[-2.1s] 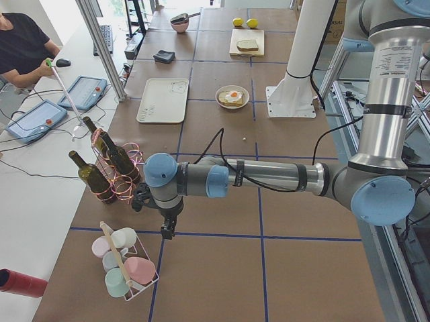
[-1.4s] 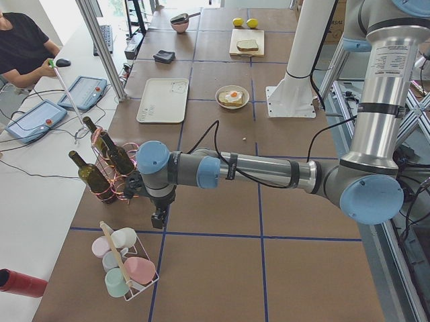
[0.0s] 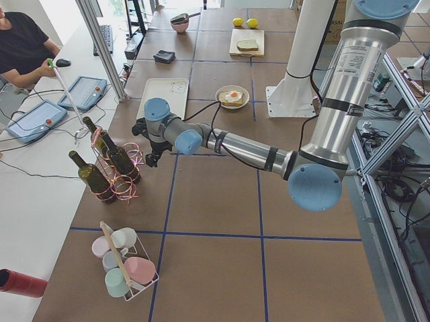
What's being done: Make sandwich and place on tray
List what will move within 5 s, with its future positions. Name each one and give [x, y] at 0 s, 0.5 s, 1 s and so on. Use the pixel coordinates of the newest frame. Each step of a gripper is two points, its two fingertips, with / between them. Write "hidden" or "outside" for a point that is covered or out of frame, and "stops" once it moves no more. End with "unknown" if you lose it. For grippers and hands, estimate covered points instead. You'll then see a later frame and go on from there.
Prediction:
plain bread slice: [247, 45] [247, 45] [247, 45] [247, 45] [247, 45] [247, 45] [247, 45] [247, 45] [247, 45] [243, 41] [239, 37]
robot's left gripper: [158, 160]/[170, 145] [175, 134]/[182, 119] [191, 116]/[196, 100] [196, 111]/[200, 96] stops
robot's right gripper: [211, 13]/[211, 10] [219, 17]/[219, 14] [228, 26]/[228, 22] [238, 34]/[237, 31] [246, 40]/[244, 35] [248, 44]/[247, 40] [248, 44]/[247, 41] [248, 44]/[248, 41] [248, 43]/[248, 43] [247, 43]/[247, 43] [244, 36]/[243, 36]

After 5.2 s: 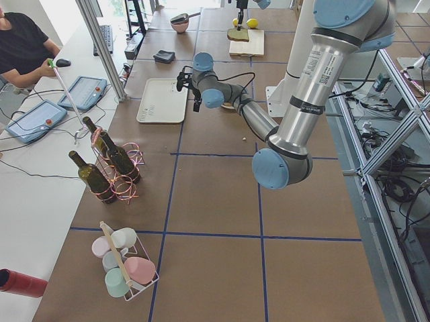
plain bread slice: [238, 35] [235, 53] [233, 70] [230, 88] [231, 91] stops
robot's left gripper: [197, 111]/[200, 95] [197, 111]/[200, 96] [196, 111]/[200, 96] [196, 112]/[200, 97] [196, 112]/[200, 97] [200, 112]/[203, 98] [213, 111]/[215, 98] [222, 109]/[224, 101] [229, 111]/[230, 104] [231, 111]/[231, 106] [231, 112]/[232, 107]
robot's right gripper: [240, 32]/[240, 32] [224, 38]/[224, 38] [219, 59]/[219, 59] [230, 83]/[230, 83] [232, 89]/[232, 89] [229, 85]/[229, 83] [215, 67]/[218, 65] [210, 59]/[213, 56] [209, 53]/[212, 50] stops

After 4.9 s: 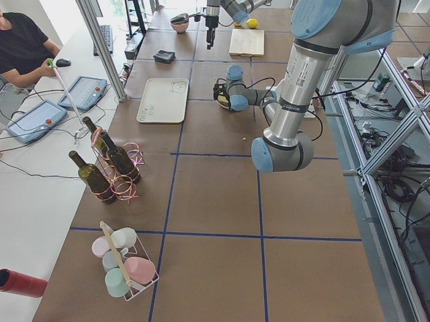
plain bread slice: [231, 94] [232, 93] [225, 91] [205, 85] [185, 80] [176, 84] [168, 90] [160, 95] stops
round white plate: [232, 97] [232, 96] [225, 93] [206, 88] [186, 82] [176, 87] [168, 92] [160, 97] stops
bread slice with fried egg: [231, 97] [232, 96] [225, 94] [205, 88] [185, 83] [176, 87] [168, 92] [160, 98] stops
robot's left gripper: [231, 112]/[232, 107] [231, 110]/[232, 108] [230, 104]/[230, 104] [218, 95]/[218, 95] [197, 92]/[196, 91] [176, 96]/[175, 95] [170, 103]/[169, 102] [173, 106]/[169, 100] [180, 115]/[177, 101] [172, 124]/[175, 110] [165, 134]/[172, 121]
robot's right gripper: [210, 51]/[212, 48] [210, 50]/[212, 48] [209, 48]/[211, 46] [209, 42]/[210, 38] [208, 28]/[207, 21] [208, 15]/[207, 8] [209, 13]/[208, 7] stops

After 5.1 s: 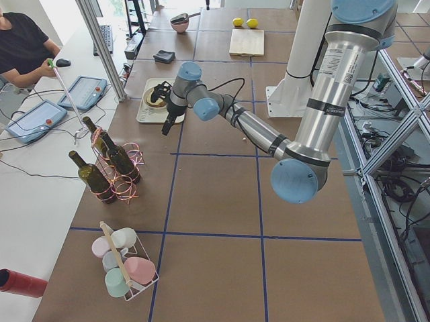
robot's left gripper: [164, 135]/[172, 122] [159, 149]/[166, 135] [163, 174]/[170, 159] [164, 193]/[174, 176] [170, 217]/[180, 196] [174, 230]/[182, 207] [177, 236]/[185, 212] stops
robot's right gripper: [210, 11]/[209, 5] [210, 10]/[209, 5] [210, 10]/[210, 4] [210, 9]/[210, 3] [212, 6]/[212, 2] [213, 5]/[214, 1] [213, 6]/[214, 2] [214, 6]/[215, 2] [214, 6]/[215, 2] [213, 4]/[214, 0] [215, 2]/outside

